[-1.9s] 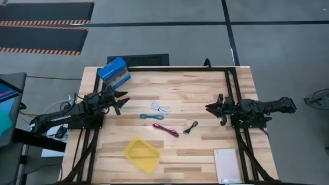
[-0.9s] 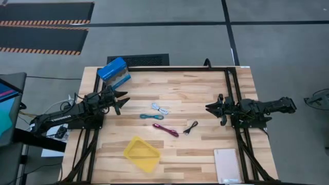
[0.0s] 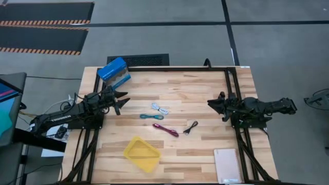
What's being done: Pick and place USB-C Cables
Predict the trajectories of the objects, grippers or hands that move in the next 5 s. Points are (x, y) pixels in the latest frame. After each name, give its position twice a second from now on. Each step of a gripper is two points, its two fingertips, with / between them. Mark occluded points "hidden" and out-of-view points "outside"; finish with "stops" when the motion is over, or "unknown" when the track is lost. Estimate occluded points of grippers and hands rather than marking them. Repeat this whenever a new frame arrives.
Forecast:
robot's left gripper: (128, 94)/(130, 99) (128, 93)/(130, 97) (125, 90)/(125, 94) (121, 91)/(121, 96) (122, 96)/(122, 101) (121, 93)/(122, 97) (126, 94)/(125, 99) (134, 102)/(134, 107) (135, 104)/(135, 110) (143, 108)/(144, 114) (147, 109)/(148, 115)
robot's right gripper: (208, 104)/(207, 101) (208, 100)/(208, 98) (217, 93)/(216, 91) (199, 94)/(199, 91) (192, 124)/(192, 121) (193, 133)/(191, 125) (192, 130)/(190, 123) (190, 130)/(189, 122) (188, 130)/(187, 123) (184, 130)/(182, 123) (180, 131)/(179, 124)

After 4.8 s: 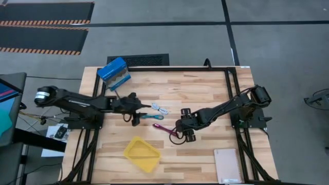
teal cable bundle: (152, 117) (152, 117) (151, 116) (150, 115) (149, 108) (141, 103) (137, 107) (140, 115) (143, 124) (135, 119) (136, 120)
robot's left gripper: (146, 107)/(147, 113) (149, 111)/(149, 117) (150, 114)/(150, 119) (150, 117)/(150, 117) (145, 109)/(145, 109) (139, 100)/(139, 100) (137, 107)/(137, 107) (138, 119)/(138, 119) (143, 125)/(143, 125) (135, 121)/(135, 121) (137, 122)/(137, 122)
robot's right gripper: (182, 131)/(181, 123) (179, 131)/(178, 124) (178, 131)/(178, 124) (177, 131)/(176, 124) (172, 127)/(172, 120) (168, 116)/(168, 107) (167, 109)/(168, 101) (154, 120)/(155, 111) (151, 123)/(152, 114) (151, 123)/(151, 114) (148, 124)/(149, 114)

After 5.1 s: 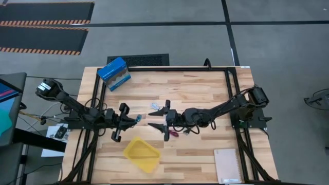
teal cable bundle: (137, 120) (141, 122) (142, 122) (143, 122) (143, 121) (145, 118) (151, 116) (148, 136) (140, 146) stops
robot's left gripper: (137, 122)/(137, 122) (141, 123)/(141, 123) (141, 124)/(141, 124) (142, 124)/(142, 124) (142, 124)/(142, 124) (142, 121)/(142, 124) (139, 116)/(138, 123) (132, 114)/(132, 117) stops
robot's right gripper: (148, 123)/(149, 114) (143, 124)/(144, 115) (141, 126)/(141, 117) (141, 126)/(141, 118) (141, 122)/(141, 122) (142, 120)/(142, 120) (153, 114)/(153, 114) (146, 134)/(146, 134) (138, 147)/(138, 147) stops

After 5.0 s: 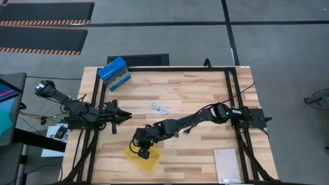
maroon cable bundle: (166, 130) (166, 130) (166, 130) (166, 130) (166, 130) (166, 130) (166, 130) (166, 130) (166, 130) (166, 129) (165, 121)
robot's left gripper: (132, 114)/(132, 116) (132, 114)/(132, 116) (132, 114)/(132, 116) (132, 114)/(132, 116) (132, 115)/(132, 117) (136, 115)/(136, 122) (149, 117)/(148, 125) (160, 121)/(159, 128) (161, 123)/(160, 129) (160, 126)/(159, 128) (160, 119)/(160, 120)
robot's right gripper: (139, 147)/(139, 147) (139, 150)/(139, 150) (139, 151)/(140, 149) (137, 150)/(139, 144) (161, 130)/(162, 123) (180, 134)/(182, 125) (184, 138)/(187, 130) (184, 138)/(186, 129) (184, 138)/(186, 130) (184, 138)/(186, 129) (185, 140)/(187, 131)

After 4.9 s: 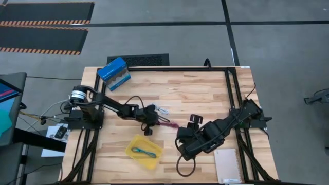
maroon cable bundle: (166, 124) (163, 110) (153, 107) (155, 110) (156, 112) (157, 113) (158, 113) (158, 112) (159, 111) (158, 109) (158, 107)
robot's left gripper: (160, 123)/(160, 123) (155, 111)/(155, 111) (148, 110)/(148, 110) (153, 114)/(153, 115) (154, 115)/(154, 115) (154, 115)/(154, 116) (154, 115)/(154, 115) (154, 115)/(154, 115) (155, 114)/(154, 115) (155, 115)/(155, 115) (157, 115)/(156, 118)
robot's right gripper: (184, 139)/(186, 130) (196, 131)/(199, 122) (202, 107)/(206, 103) (173, 112)/(175, 106) (155, 113)/(158, 103) (156, 117)/(158, 107) (157, 123)/(158, 112) (156, 116)/(158, 106) (156, 112)/(157, 107) (156, 110)/(157, 110) (157, 107)/(157, 107)

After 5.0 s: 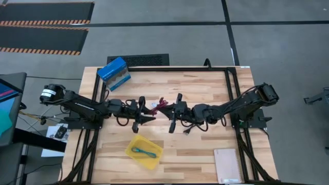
maroon cable bundle: (158, 107) (166, 108) (154, 130) (140, 146) (146, 146) (150, 144) (149, 145) stops
robot's left gripper: (157, 115)/(156, 118) (150, 113)/(149, 119) (134, 102)/(134, 107) (131, 101)/(132, 106) (131, 100)/(132, 105) (131, 100)/(132, 105) (130, 100)/(131, 104) (130, 100)/(131, 105) (134, 99)/(135, 104) (145, 101)/(147, 108) (155, 96)/(156, 105)
robot's right gripper: (157, 107)/(157, 107) (169, 105)/(169, 105) (152, 132)/(152, 132) (140, 147)/(140, 147) (145, 149)/(145, 149) (148, 146)/(149, 146) (148, 146)/(148, 145) (147, 147)/(148, 143) (151, 143)/(151, 138) (175, 137)/(175, 131) (183, 137)/(184, 131)

